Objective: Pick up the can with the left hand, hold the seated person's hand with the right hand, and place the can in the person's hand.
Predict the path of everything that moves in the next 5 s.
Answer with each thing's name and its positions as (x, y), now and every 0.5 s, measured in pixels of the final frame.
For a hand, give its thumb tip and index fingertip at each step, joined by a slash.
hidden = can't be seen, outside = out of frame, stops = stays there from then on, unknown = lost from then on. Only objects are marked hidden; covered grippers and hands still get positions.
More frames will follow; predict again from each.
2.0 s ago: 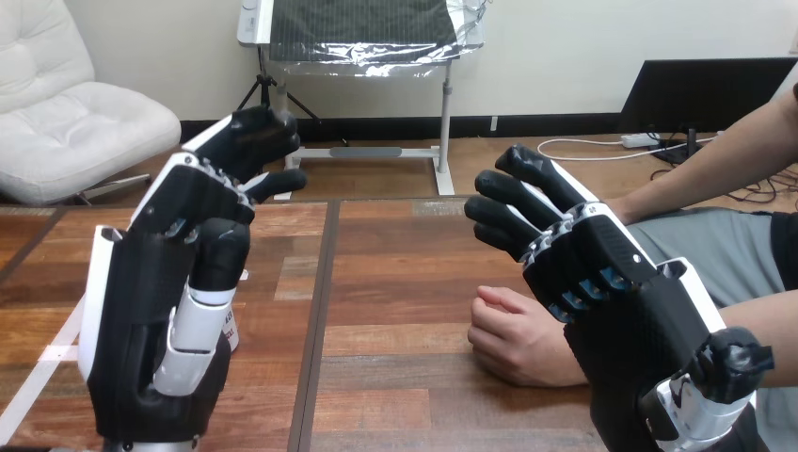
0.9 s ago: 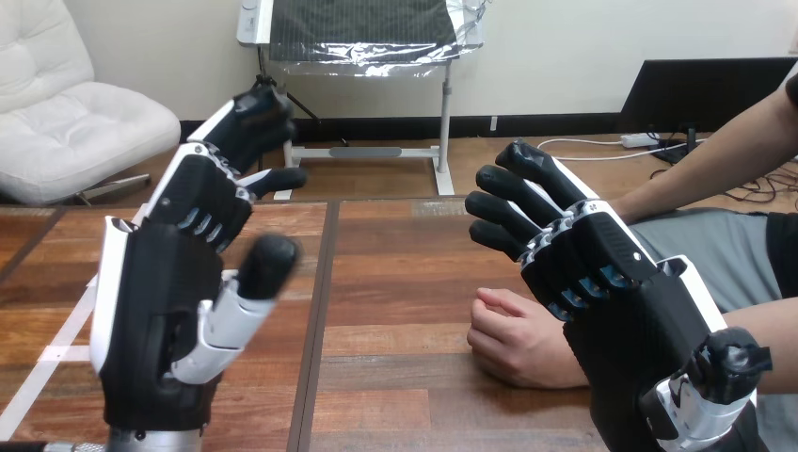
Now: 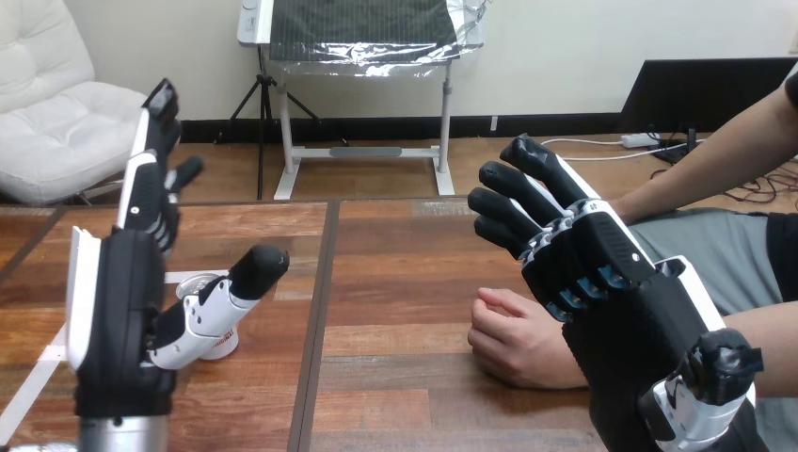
left robot hand: (278, 255)/(167, 82) (270, 252)/(152, 90) (257, 241)/(139, 95) (244, 231)/(129, 103) (239, 226)/(130, 113) (236, 223)/(133, 123) (233, 222)/(135, 133) (231, 225)/(133, 140) (237, 234)/(137, 149) (242, 241)/(141, 158) (244, 249)/(143, 171)
right robot hand: (734, 357)/(509, 147) (728, 360)/(506, 149) (718, 364)/(502, 151) (709, 365)/(496, 155) (704, 367)/(492, 159) (699, 368)/(488, 162) (694, 370)/(485, 166) (687, 370)/(483, 169) (684, 369)/(483, 172) (682, 370)/(481, 179) (681, 371)/(478, 184)

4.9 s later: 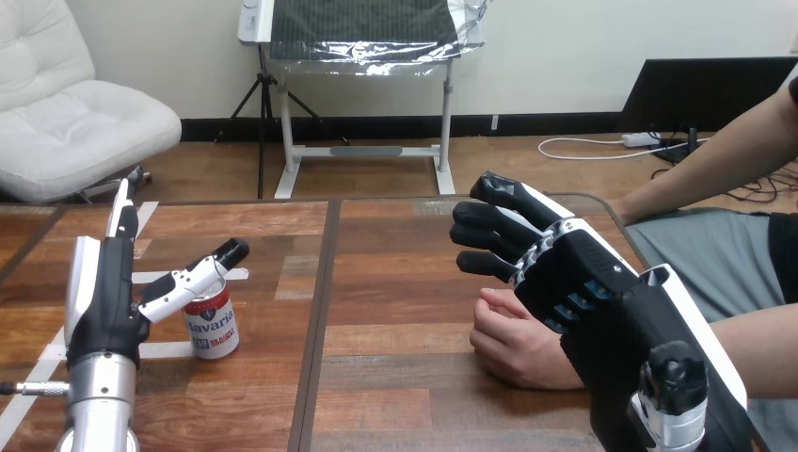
left robot hand: (242, 246)/(140, 167) (252, 261)/(155, 186) (261, 282)/(170, 211) (266, 300)/(180, 235) (267, 307)/(185, 244) (266, 311)/(188, 247) (259, 322)/(195, 260) (250, 327)/(204, 268) (246, 324)/(210, 272) (246, 317)/(213, 271) (245, 312)/(215, 272)
right robot hand: (681, 371)/(478, 184) (682, 371)/(478, 184) (684, 369)/(476, 187) (685, 368)/(475, 189) (686, 370)/(474, 192) (686, 371)/(471, 194) (686, 374)/(469, 198) stops

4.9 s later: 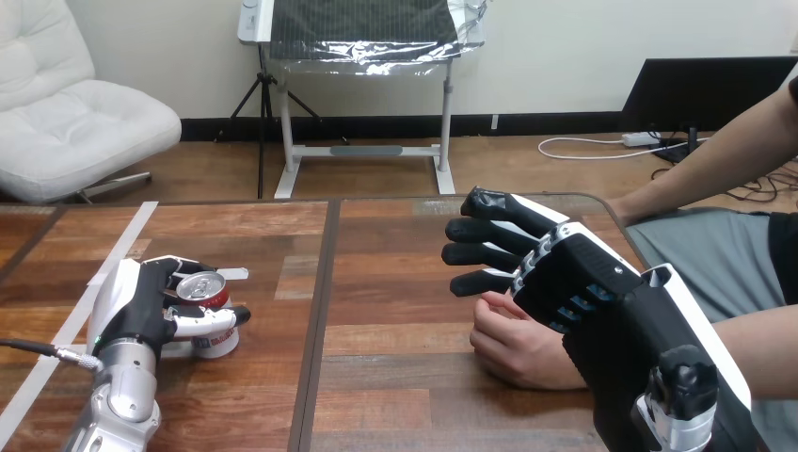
red and white can: (208, 316) (207, 316) (208, 317) (215, 311) (222, 305) (227, 297) (229, 286) (231, 273) (235, 252) (237, 239) (236, 237)
left robot hand: (246, 313)/(214, 271) (244, 307)/(216, 275) (248, 306)/(217, 277) (256, 302)/(225, 270) (264, 298)/(234, 263) (271, 293)/(242, 255) (276, 285)/(247, 244) (280, 275)/(252, 230) (286, 258)/(258, 207) (290, 247)/(262, 193) (291, 246)/(263, 191)
right robot hand: (690, 376)/(468, 202) (690, 376)/(468, 202) (690, 376)/(468, 201) (646, 359)/(480, 197) (603, 343)/(492, 192) (566, 327)/(504, 189) (553, 312)/(515, 191) (544, 302)/(528, 192) (552, 308)/(545, 190) (561, 322)/(556, 200) (570, 347)/(560, 229)

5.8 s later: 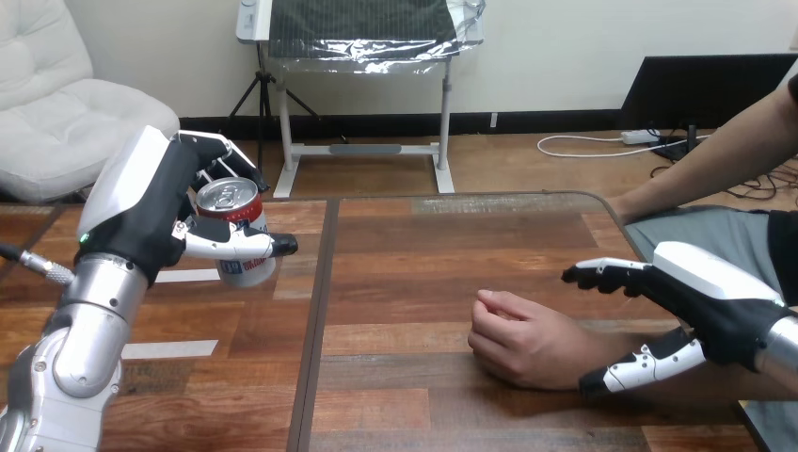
right robot hand: (583, 386)/(565, 276) (588, 402)/(565, 292) (593, 418)/(566, 308) (600, 423)/(569, 311) (608, 426)/(572, 312) (612, 419)/(578, 306) (615, 409)/(585, 299) (619, 408)/(589, 305) (622, 409)/(592, 315) (624, 410)/(595, 324) (624, 413)/(596, 327)

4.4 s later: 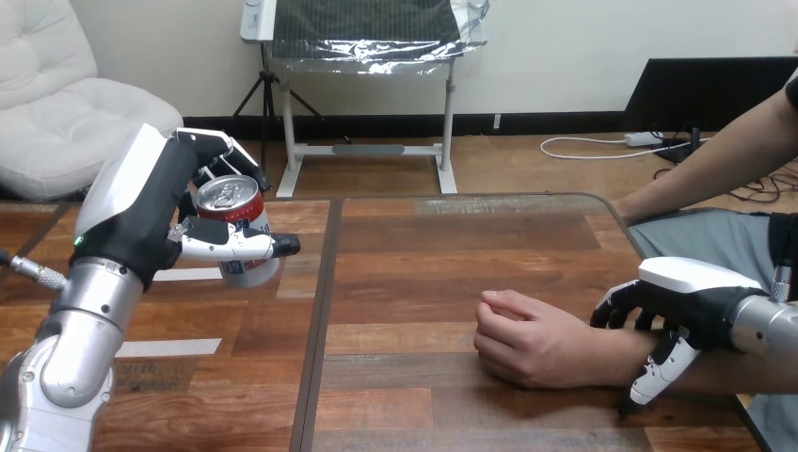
red and white can: (237, 232) (237, 232) (237, 232) (237, 232) (236, 234) (237, 235) (244, 239) (261, 243) (279, 250) (298, 254) (326, 252)
left robot hand: (295, 245)/(267, 187) (295, 245)/(266, 187) (295, 245)/(266, 187) (294, 245)/(265, 188) (293, 245)/(264, 189) (293, 246)/(264, 191) (299, 249)/(271, 195) (312, 251)/(286, 199) (329, 258)/(303, 208) (346, 260)/(322, 213) (373, 257)/(350, 211)
right robot hand: (625, 410)/(595, 323) (624, 412)/(596, 326) (623, 415)/(597, 329) (621, 417)/(599, 331) (618, 416)/(599, 332) (613, 414)/(599, 331) (606, 406)/(593, 326) (598, 389)/(587, 314) (588, 375)/(580, 302) (580, 370)/(572, 296) (571, 367)/(563, 293)
person's hand: (484, 293)/(485, 311) (483, 295)/(484, 311) (483, 296)/(483, 312) (482, 298)/(482, 312) (481, 299)/(479, 311) (479, 301)/(474, 310) (475, 296)/(457, 313) (475, 278)/(423, 322) (472, 256)/(403, 325) (465, 243)/(395, 322) (456, 238)/(384, 322)

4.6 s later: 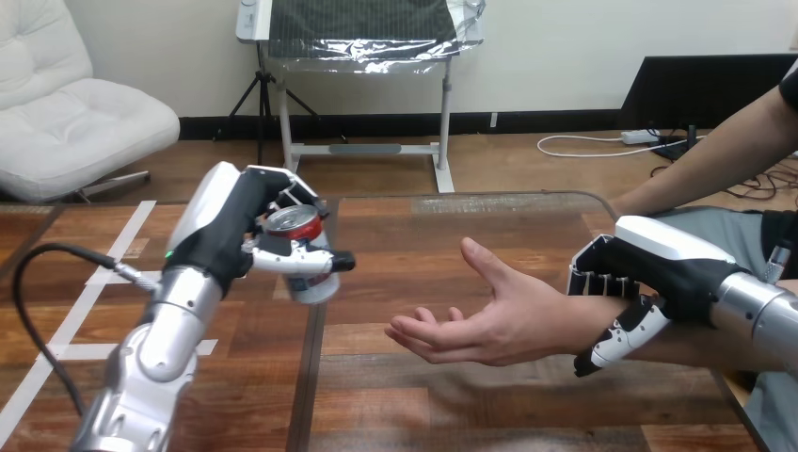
red and white can: (302, 255) (332, 251) (363, 247) (402, 242) (415, 228) (420, 216) (424, 215) (426, 216) (431, 221) stops
left robot hand: (349, 261)/(325, 214) (379, 257)/(356, 210) (409, 252)/(387, 206) (448, 248)/(428, 201) (466, 233)/(444, 188) (475, 220)/(452, 176) (480, 217)/(457, 175) (484, 217)/(461, 176) (490, 230)/(475, 187) (504, 231)/(487, 162) (511, 202)/(476, 125)
right robot hand: (579, 370)/(571, 295) (569, 366)/(560, 293) (559, 363)/(550, 291) (543, 360)/(535, 287) (536, 357)/(530, 283) (531, 352)/(527, 277) (532, 353)/(528, 278) (534, 355)/(530, 281) (537, 357)/(532, 282) (526, 348)/(530, 281) (511, 323)/(526, 275)
person's hand: (464, 241)/(393, 321) (454, 238)/(382, 323) (444, 235)/(372, 325) (441, 224)/(366, 298) (449, 208)/(382, 255) (456, 194)/(393, 237) (458, 193)/(396, 236) (459, 195)/(399, 238) (460, 197)/(401, 243) (468, 200)/(405, 243) (473, 204)/(404, 241)

